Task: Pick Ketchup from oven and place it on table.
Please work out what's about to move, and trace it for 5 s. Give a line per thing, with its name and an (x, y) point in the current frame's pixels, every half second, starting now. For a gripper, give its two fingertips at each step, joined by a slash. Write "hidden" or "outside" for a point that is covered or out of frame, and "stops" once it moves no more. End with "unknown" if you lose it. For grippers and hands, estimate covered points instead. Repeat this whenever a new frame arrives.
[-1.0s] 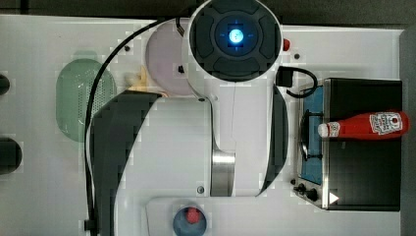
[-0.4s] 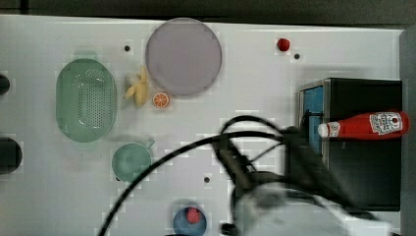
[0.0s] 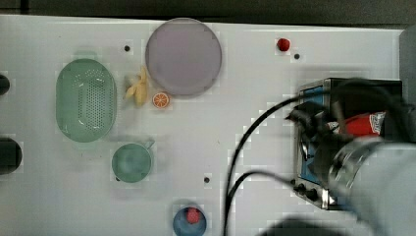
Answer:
red ketchup bottle: (366, 126) (366, 126) (366, 126) (365, 124) (364, 121) (371, 124) (381, 131) (326, 97) (264, 70) hidden hidden
gripper: (319, 169)/(301, 121) (361, 168)/(358, 129) (394, 167)/(394, 129) (384, 151)/(387, 117) (365, 141)/(367, 111) (371, 138)/(374, 114) (388, 148)/(388, 121) (362, 121)/(355, 88) (236, 108)/(216, 79) (209, 135)/(194, 116) (224, 143)/(213, 125)

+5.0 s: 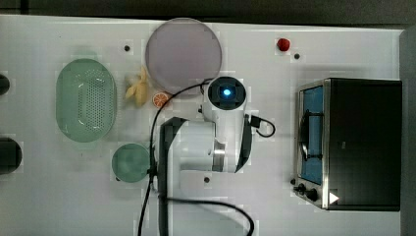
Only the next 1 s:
gripper: (223, 141)/(212, 123) (225, 151)/(211, 128) (221, 136)/(204, 110)

